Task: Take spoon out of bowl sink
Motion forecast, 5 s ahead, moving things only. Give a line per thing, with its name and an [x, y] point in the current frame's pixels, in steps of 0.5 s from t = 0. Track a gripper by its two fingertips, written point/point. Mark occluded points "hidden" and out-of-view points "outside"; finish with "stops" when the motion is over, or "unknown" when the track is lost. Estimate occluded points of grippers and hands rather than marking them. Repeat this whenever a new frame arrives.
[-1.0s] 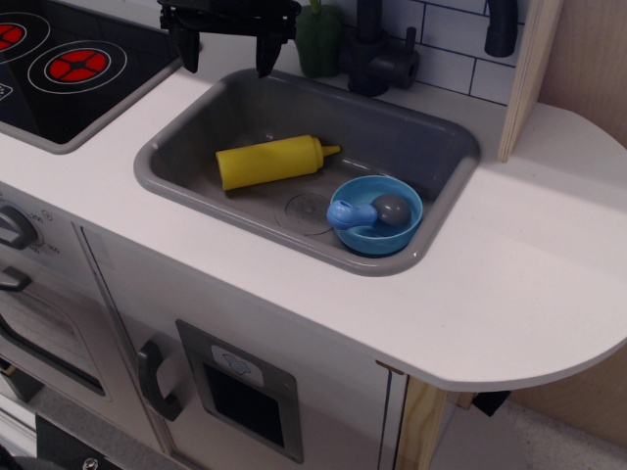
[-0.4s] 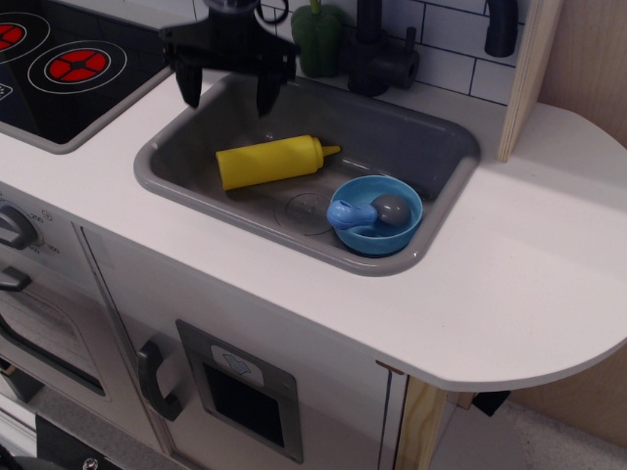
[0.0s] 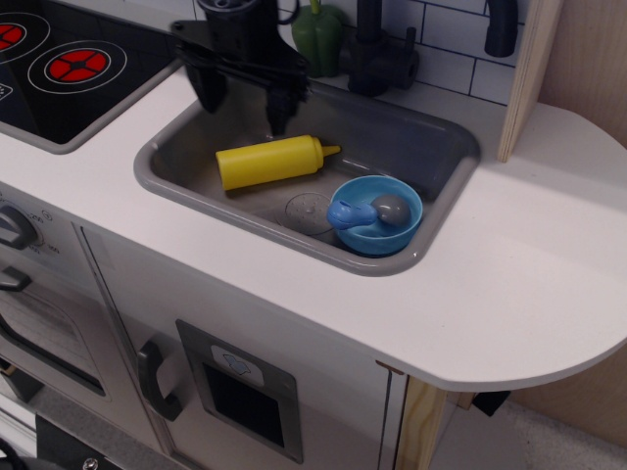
blue-handled gray spoon: [368, 212] [368, 212] [368, 212] [368, 212] [368, 212] [375, 214] [377, 175] [311, 145] [265, 164] [280, 197] [285, 212]
black robot gripper: [211, 112]/[277, 134] [253, 128]/[308, 160] [291, 160]/[344, 192] [318, 194]/[371, 229] [318, 219]/[364, 254] [327, 227]/[359, 248] [328, 190]/[359, 207] [262, 161]/[290, 176] [217, 178]/[242, 195] [232, 207]/[256, 220] [233, 210]/[280, 238]

